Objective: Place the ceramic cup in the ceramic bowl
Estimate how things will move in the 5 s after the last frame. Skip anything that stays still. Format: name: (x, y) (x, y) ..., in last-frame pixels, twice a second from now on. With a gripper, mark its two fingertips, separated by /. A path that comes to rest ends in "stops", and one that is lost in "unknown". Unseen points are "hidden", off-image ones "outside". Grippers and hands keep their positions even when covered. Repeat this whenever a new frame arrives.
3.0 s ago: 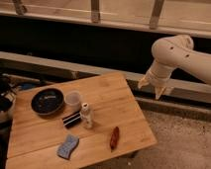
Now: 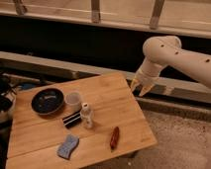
robot's right gripper: (132, 91)/(146, 98) (134, 93)/(143, 97) (135, 95)/(138, 96) (120, 91)/(135, 101) (111, 88)/(128, 99) (114, 90)/(134, 102) (97, 87)/(116, 99) (80, 84)/(99, 95) (84, 88)/(103, 99) (82, 88)/(101, 99) (77, 94)/(97, 104)

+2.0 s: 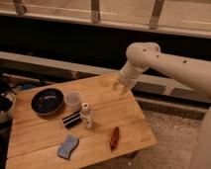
robot's right gripper: (111, 88)/(128, 99) (114, 90)/(134, 102) (97, 87)/(116, 99) (80, 84)/(99, 95) (84, 88)/(103, 99) (82, 88)/(101, 99) (77, 94)/(97, 104) (72, 98)/(92, 107) (78, 98)/(98, 107) (80, 100)/(100, 109) (76, 100)/(96, 107)

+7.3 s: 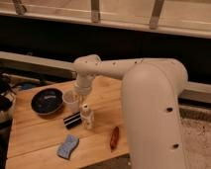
translucent white cup: (72, 101) (69, 100) (66, 98) (64, 97) (61, 96) (58, 95) (54, 94) (53, 95) stops
robot's right gripper: (80, 104)/(82, 104) (78, 101)/(79, 101) (74, 100)/(76, 100) (72, 99)/(74, 100) (71, 98)/(72, 98) (69, 97)/(70, 97) (65, 96)/(66, 96) (64, 98)/(65, 98) (62, 97)/(63, 97) (60, 96)/(61, 97) (61, 96)/(65, 96)

